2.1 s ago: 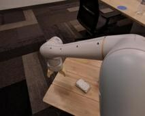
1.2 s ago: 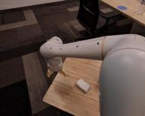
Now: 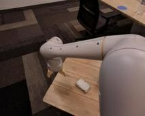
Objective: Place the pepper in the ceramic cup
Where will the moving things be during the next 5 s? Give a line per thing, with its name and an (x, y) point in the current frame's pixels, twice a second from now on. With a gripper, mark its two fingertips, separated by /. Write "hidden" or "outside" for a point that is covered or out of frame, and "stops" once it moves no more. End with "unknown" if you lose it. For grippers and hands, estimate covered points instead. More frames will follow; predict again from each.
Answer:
robot's right gripper: (51, 76)/(65, 75) (51, 76)/(65, 75) (51, 76)/(65, 75) (60, 76)/(74, 77) (77, 78)/(91, 81) (77, 78)/(92, 82) (102, 85)/(115, 98) (105, 87)/(118, 101) stops

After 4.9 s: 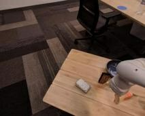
robot's right gripper: (105, 87)/(118, 101) (106, 84)/(119, 98) (116, 81)/(127, 95) (117, 82)/(128, 96) (118, 84)/(129, 98) (118, 84)/(129, 98) (118, 84)/(129, 98) (119, 84)/(129, 98) (120, 84)/(130, 99) (123, 86)/(133, 100) (123, 86)/(133, 100)

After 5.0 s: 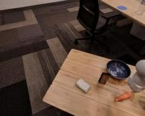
orange pepper: (124, 97) (124, 97) (124, 97) (124, 97) (124, 97) (124, 97) (124, 97) (124, 96) (124, 91) (125, 88) (126, 81)
robot's right gripper: (123, 86)/(133, 100) (123, 86)/(133, 100) (123, 86)/(133, 100) (123, 86)/(133, 100) (123, 87)/(134, 100) (122, 87)/(134, 99) (122, 87)/(134, 99) (124, 89)/(131, 96) (129, 88)/(130, 89) (129, 83)/(130, 84) (134, 78)/(134, 79)

